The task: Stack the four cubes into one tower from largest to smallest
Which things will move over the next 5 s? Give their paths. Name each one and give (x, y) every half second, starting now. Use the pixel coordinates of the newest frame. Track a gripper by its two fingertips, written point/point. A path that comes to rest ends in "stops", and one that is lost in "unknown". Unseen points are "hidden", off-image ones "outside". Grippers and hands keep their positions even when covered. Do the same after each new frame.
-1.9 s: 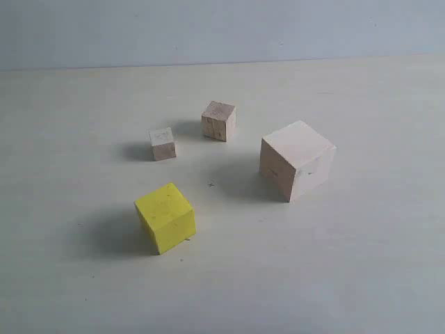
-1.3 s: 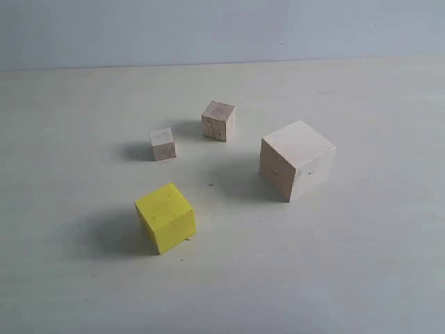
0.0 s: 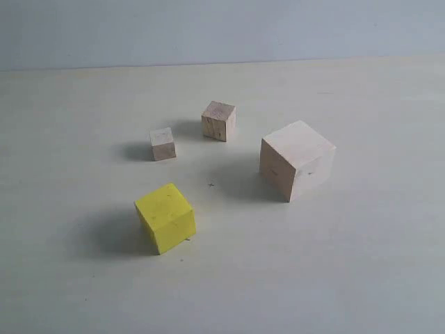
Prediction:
large wooden cube: (298, 160) (298, 160) (298, 160) (298, 160) (298, 160) (298, 160) (298, 160) (296, 160) (272, 165) (252, 167) (227, 167)
robot's left gripper: outside outside outside outside outside outside outside outside outside outside (2, 192)/(3, 192)
robot's right gripper: outside outside (392, 130)/(392, 130) (378, 116)/(386, 113) (300, 130)/(360, 113) (300, 114)/(330, 106) (334, 117)/(352, 112) (339, 145)/(357, 142) (290, 146)/(306, 148) (259, 146)/(275, 146) (233, 149)/(250, 151)

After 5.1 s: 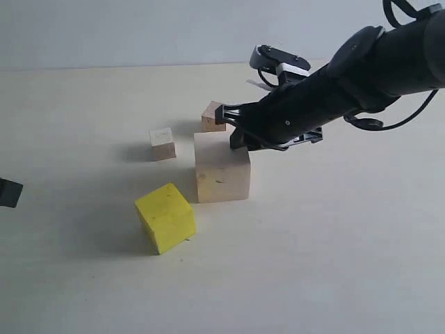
robot's right gripper: (228, 149)/(245, 152) (225, 148)/(242, 152) (224, 149)/(241, 153) (225, 150)/(243, 154) (250, 131)/(270, 132) (265, 156)/(265, 156) (260, 159)/(260, 159) (247, 150)/(247, 150) (244, 143)/(245, 143) (244, 140)/(244, 140) (243, 139)/(244, 139)

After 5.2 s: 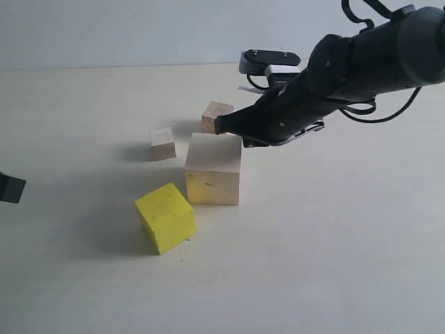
robot's left gripper: (8, 185)/(9, 186) (8, 185)/(9, 186) (8, 185)/(9, 186) (8, 185)/(9, 186) (8, 185)/(9, 186) (8, 185)/(9, 186) (19, 188)/(20, 188) (86, 171)/(122, 208) (135, 155)/(168, 210) (145, 170)/(174, 222) (159, 193)/(183, 248)
robot's right gripper: (245, 143)/(245, 143) (249, 153)/(250, 153) (244, 148)/(244, 148) (243, 145)/(243, 145) (242, 144)/(242, 144) (249, 136)/(249, 136) (315, 73)/(315, 73) (414, 95)/(414, 94) (443, 124)/(444, 124) (444, 130)/(444, 130) (444, 132)/(444, 132)

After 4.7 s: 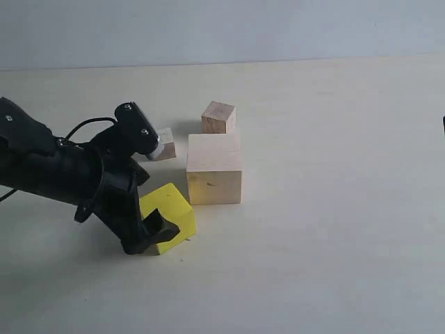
yellow cube: (165, 218) (168, 216) (135, 210) (167, 177) (199, 145) (211, 125) (210, 118) (210, 128) (209, 131) (210, 131) (211, 134)
robot's left gripper: (150, 182)/(178, 235) (160, 195)/(178, 232) (132, 187)/(145, 233) (173, 115)/(177, 158) (210, 100)/(209, 138) (211, 93)/(210, 130) (209, 101)/(208, 135) (210, 110)/(208, 142) (209, 112)/(207, 145) (209, 111)/(209, 143) (209, 117)/(210, 149)
robot's right gripper: (444, 131)/(444, 131) outside outside outside outside outside stops

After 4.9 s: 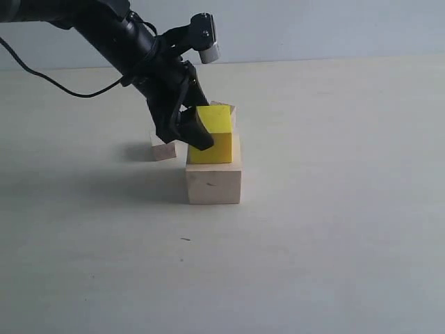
robot's left gripper: (208, 117)/(209, 149) (210, 117)/(210, 149) (211, 117)/(209, 150) (210, 117)/(208, 150) (206, 115)/(203, 150) (210, 106)/(207, 147) (187, 72)/(188, 74) (115, 92)/(115, 92) (150, 125)/(150, 125) (168, 131)/(168, 131) (180, 140)/(180, 141)
robot's right gripper: outside outside outside outside outside outside outside (390, 137)/(390, 137) (316, 150)/(316, 150) (302, 129)/(303, 129) (302, 130)/(302, 129)

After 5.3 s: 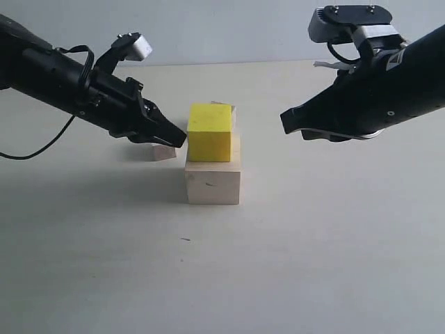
yellow cube: (210, 132) (210, 132) (210, 132) (210, 132) (210, 132) (204, 133) (202, 133) stops
robot's left gripper: (185, 143)/(185, 143) (177, 147)/(178, 147) (166, 176)/(166, 176) (164, 176)/(164, 177) (163, 175)/(163, 175) (163, 175)/(163, 175) (163, 175)/(163, 175) (163, 175)/(163, 175) (163, 174)/(163, 175) (162, 171)/(163, 171) (125, 123)/(125, 123)
robot's right gripper: (302, 134)/(302, 134) (301, 136)/(302, 135) (282, 162)/(283, 162) (251, 165)/(251, 165) (243, 167)/(243, 167) (240, 166)/(240, 166) (235, 165)/(235, 165) (235, 163)/(235, 163) (233, 159)/(233, 159) (234, 157)/(234, 157) (287, 116)/(287, 115)

